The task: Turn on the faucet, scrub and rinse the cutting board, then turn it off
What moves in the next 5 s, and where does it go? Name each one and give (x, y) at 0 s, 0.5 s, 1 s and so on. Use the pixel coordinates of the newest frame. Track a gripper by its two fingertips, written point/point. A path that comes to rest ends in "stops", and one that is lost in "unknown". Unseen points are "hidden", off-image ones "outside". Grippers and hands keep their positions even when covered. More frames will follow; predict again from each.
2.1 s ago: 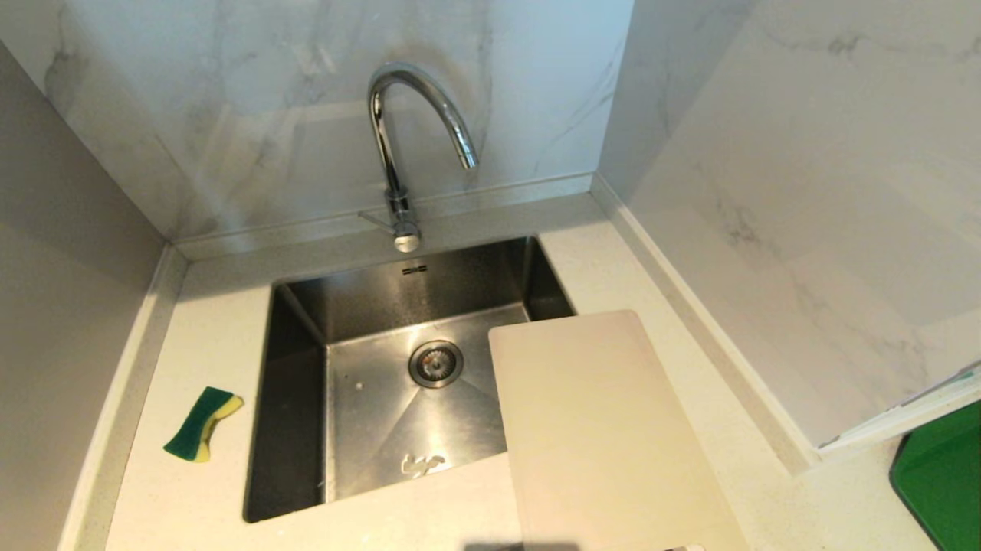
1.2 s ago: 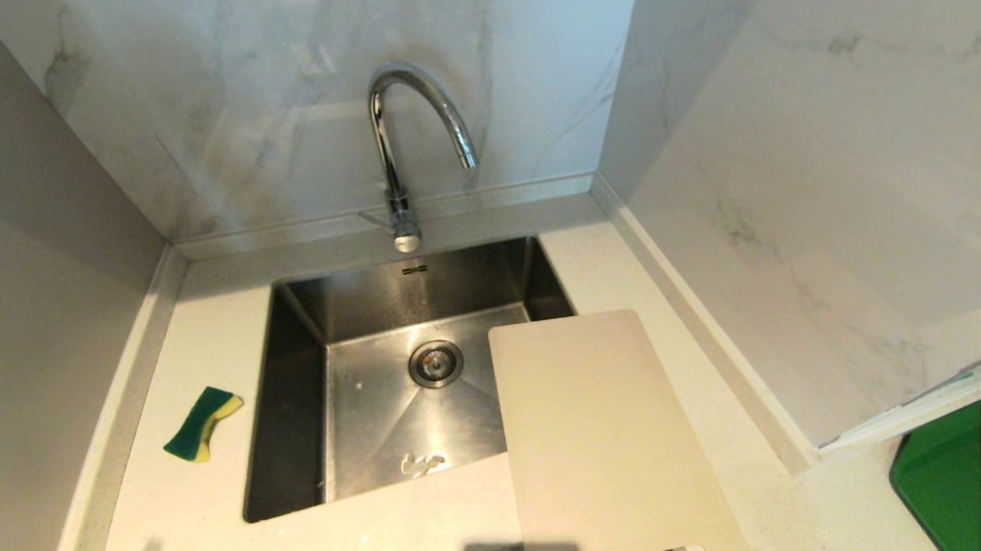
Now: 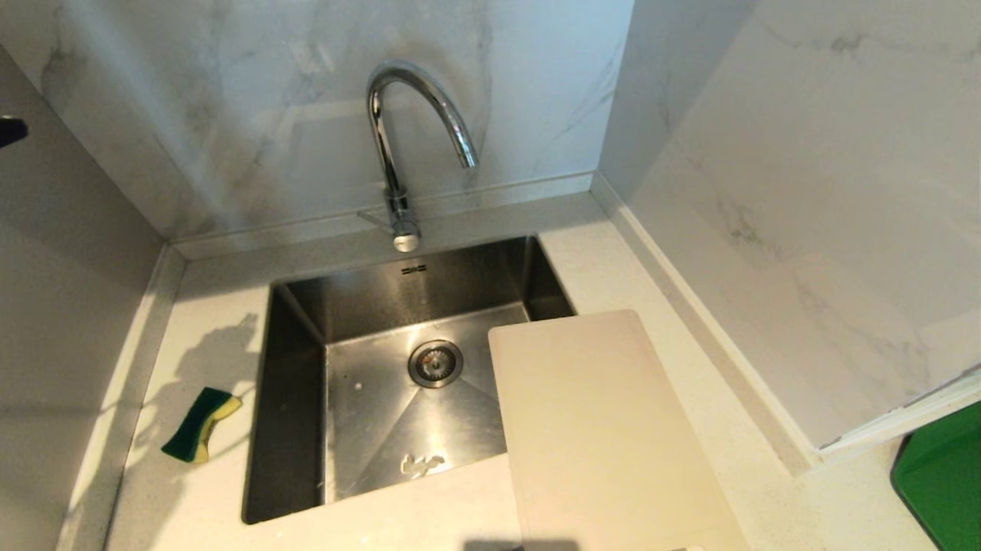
robot's left gripper: (15, 136)/(17, 136) (170, 168)/(171, 168) (244, 183)/(245, 183) (288, 204)/(289, 204) (314, 197)/(315, 198) (325, 184)/(326, 184) (320, 188)/(356, 186) (320, 212)/(370, 196) (337, 228)/(385, 195) (342, 239)/(388, 201) (349, 245)/(395, 207)

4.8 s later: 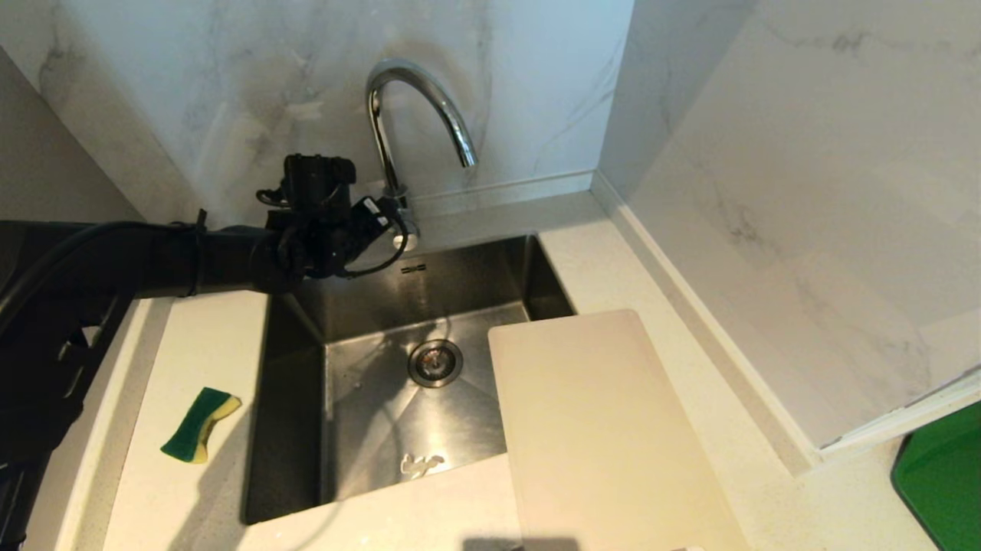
robot's left gripper: (344, 244)/(390, 205) (344, 244)/(392, 209) (343, 247)/(392, 215) (341, 256)/(389, 225) (339, 257)/(387, 226) (336, 263)/(384, 229) (334, 263)/(382, 230) (346, 256)/(392, 220) (356, 254)/(398, 213) (351, 251)/(393, 211) (337, 250)/(380, 212)

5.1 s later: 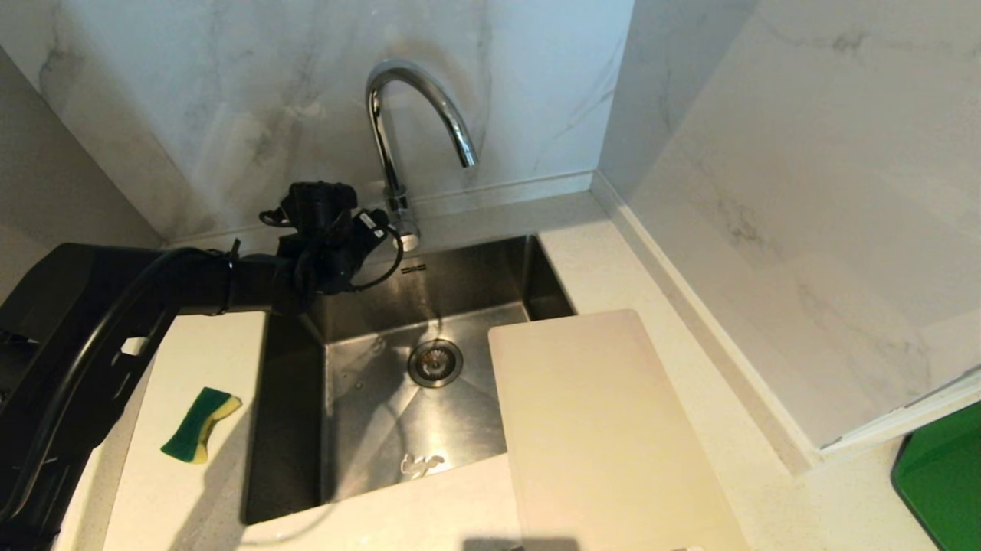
robot's left gripper: (336, 252)/(379, 214) (335, 258)/(379, 220) (338, 273)/(381, 234) (337, 274)/(379, 234) (336, 259)/(377, 216) (337, 236)/(377, 189) (314, 215)/(354, 162) (287, 213)/(329, 158) (249, 238)/(302, 188) (225, 250)/(287, 210) (219, 255)/(263, 236)

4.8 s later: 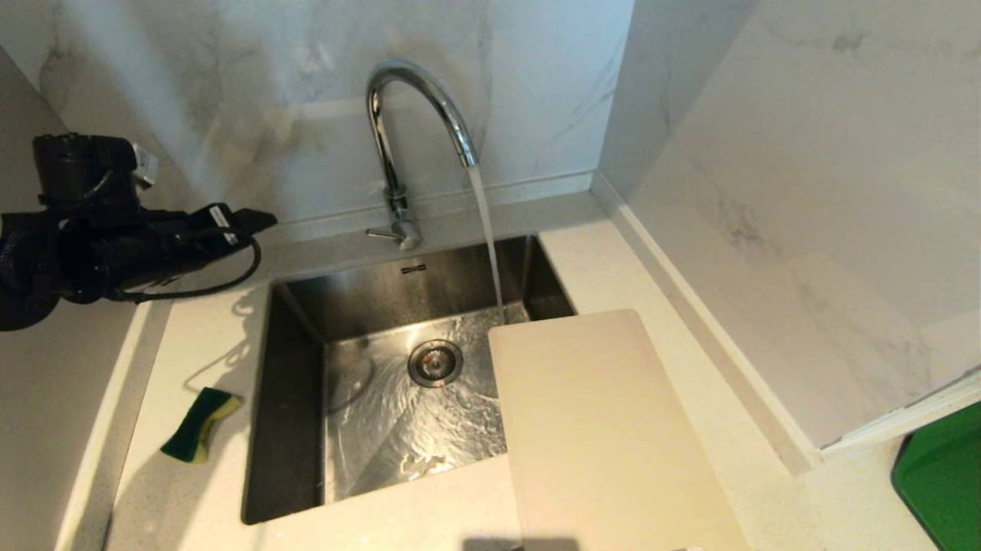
robot's left gripper: (210, 253)/(271, 222) (221, 259)/(239, 253) (193, 259)/(195, 258) (178, 283)/(180, 282) (166, 342)/(167, 341) (157, 391)/(159, 391) (160, 429)/(162, 429) (166, 433)/(170, 433) (141, 446)/(190, 438) (147, 433)/(210, 422) (157, 429)/(221, 418)

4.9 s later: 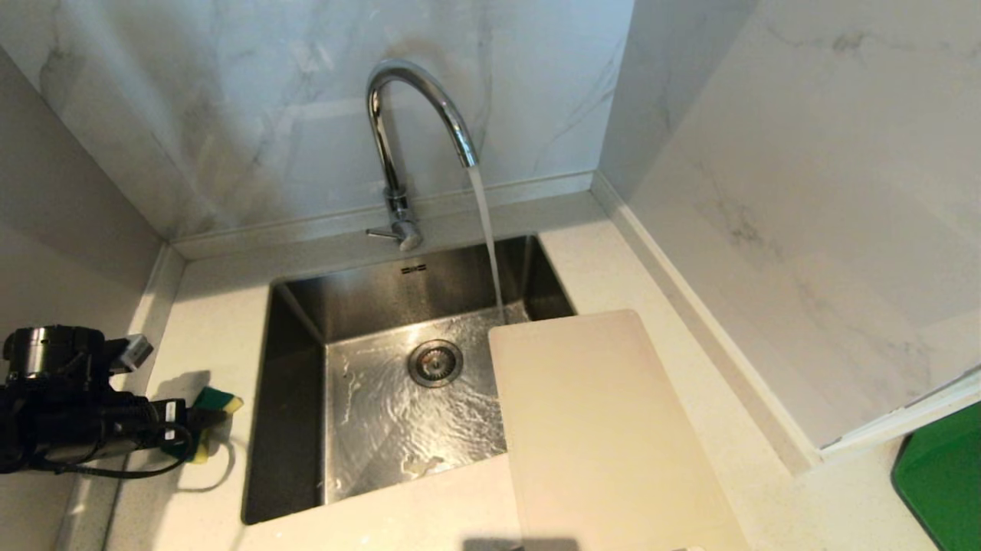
green and yellow sponge: (201, 424) (192, 409) (183, 395) (171, 375) (109, 284) (77, 236) hidden hidden hidden hidden hidden
robot's left gripper: (154, 429)/(221, 418) (174, 427)/(208, 421) (190, 413)/(192, 413) (176, 373)/(178, 373) (132, 291)/(135, 291) (19, 181)/(22, 181) outside outside outside outside outside

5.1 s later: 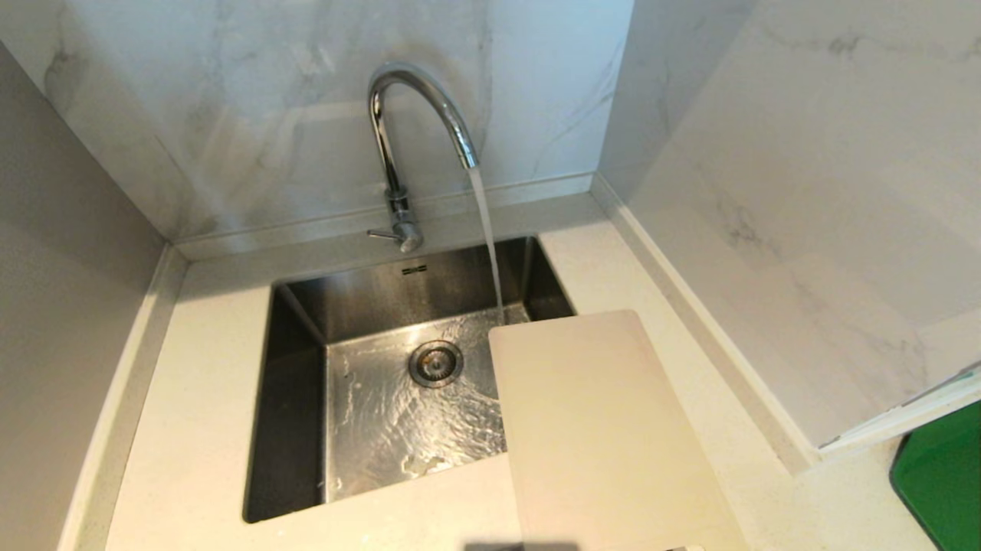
robot's right gripper: outside outside outside outside outside outside outside (979, 270)/outside (829, 284)/(831, 282) (775, 394)/(775, 393) (725, 458)/(725, 456)

